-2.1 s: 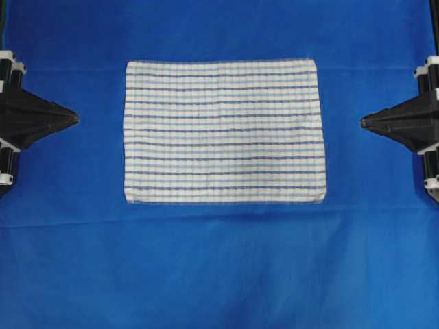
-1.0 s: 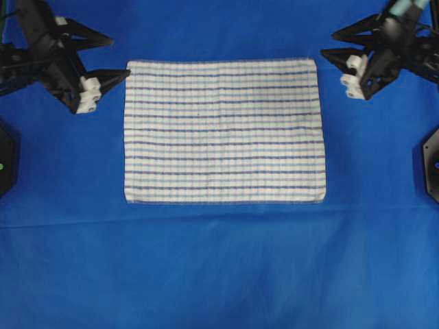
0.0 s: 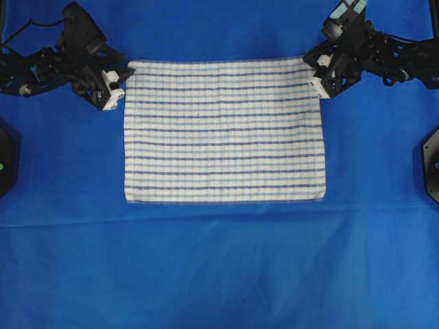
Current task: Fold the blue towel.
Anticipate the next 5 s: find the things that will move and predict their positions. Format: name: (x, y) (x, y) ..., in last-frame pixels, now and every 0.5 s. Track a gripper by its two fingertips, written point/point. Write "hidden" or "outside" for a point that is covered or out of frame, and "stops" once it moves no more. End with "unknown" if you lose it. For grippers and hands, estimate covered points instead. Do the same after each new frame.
blue-striped white towel: (224, 131) (224, 131) (224, 131) (224, 137) (224, 158) (224, 166) stops
robot's left gripper: (126, 57)/(136, 72) (134, 69)/(136, 71) (136, 65)/(138, 68) (133, 87)/(135, 90) (118, 140)/(118, 144) (117, 162)/(116, 165) (126, 153)/(125, 188) (125, 128)/(128, 164) (128, 119)/(133, 154) (131, 118)/(139, 150) (133, 126)/(137, 141)
robot's right gripper: (306, 64)/(316, 51) (307, 63)/(315, 52) (307, 63)/(315, 52) (304, 89)/(310, 76) (316, 141)/(319, 127) (319, 160)/(322, 145) (319, 177)/(325, 143) (314, 153)/(324, 118) (314, 142)/(326, 108) (309, 146)/(323, 114) (314, 140)/(323, 118)

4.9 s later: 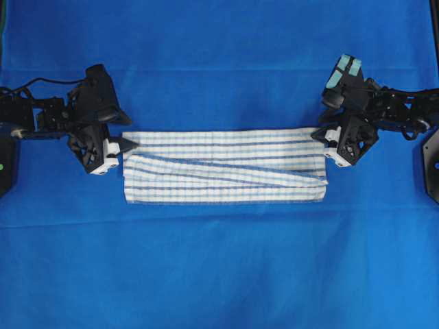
blue-striped white towel: (224, 166) (224, 165) (224, 140) (226, 126) (235, 119) (245, 110) (256, 102) (259, 103) (256, 109) (252, 115) (249, 117)
robot's left gripper: (132, 121)/(138, 145) (132, 133)/(133, 136) (133, 119)/(134, 123) (122, 109)/(123, 114) (148, 142)/(148, 146) (203, 184)/(203, 189) (259, 197)/(258, 202) (293, 202)/(293, 208) (302, 207)/(301, 212) (249, 203)/(249, 208) (245, 199)/(245, 204)
robot's right gripper: (312, 143)/(324, 115) (317, 140)/(322, 127) (318, 127)/(323, 114) (332, 112)/(336, 98) (318, 72)/(325, 59) (288, 13)/(297, 1) outside outside (279, 9)/outside (236, 16)/(243, 3) (235, 17)/(243, 4)

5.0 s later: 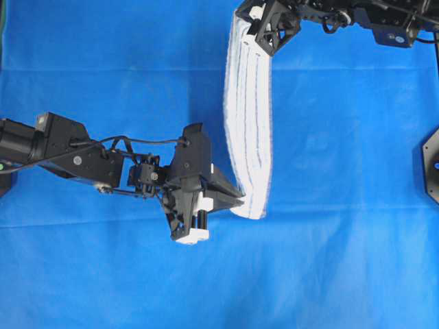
blue-striped white towel: (249, 117) (235, 121) (233, 126) (233, 126) (233, 126) (233, 126) (233, 126) (233, 122) (231, 117) (230, 107) (230, 104)
robot's left gripper: (245, 199)/(245, 204) (233, 174)/(233, 214) (186, 123)/(185, 166) (134, 59)/(141, 103) (142, 41)/(154, 81) (182, 16)/(203, 53) (196, 24)/(217, 56) (206, 34)/(211, 42) (208, 38)/(210, 41) (208, 15)/(210, 18) (208, 13)/(210, 16)
robot's right gripper: (235, 17)/(243, 4) (229, 27)/outside (256, 40)/(271, 3) (301, 63)/(316, 24) (293, 57)/(310, 19) (269, 39)/(291, 7) (260, 50)/(282, 23) (262, 44)/(274, 30) (263, 42)/(272, 32) (267, 23)/(276, 13) (263, 20)/(272, 9)

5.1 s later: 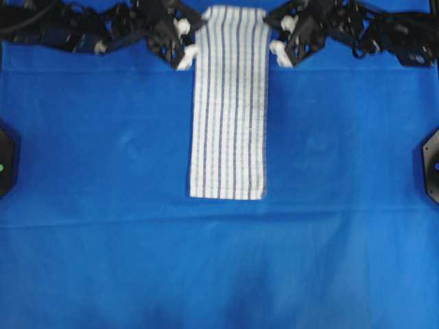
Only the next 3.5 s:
blue-striped white towel: (230, 104) (228, 132) (228, 140) (228, 148) (228, 150) stops
robot's left gripper: (207, 18)/(209, 21) (202, 76)/(203, 80) (203, 144)/(204, 148) (198, 161)/(198, 165) (199, 165)/(199, 173) (195, 152)/(195, 182) (133, 124)/(130, 161) (61, 109)/(57, 149)
robot's right gripper: (262, 24)/(271, 13) (260, 84)/(266, 70) (260, 145)/(264, 130) (263, 165)/(266, 150) (260, 176)/(262, 161) (258, 200)/(262, 161) (297, 181)/(294, 132) (376, 167)/(370, 113)

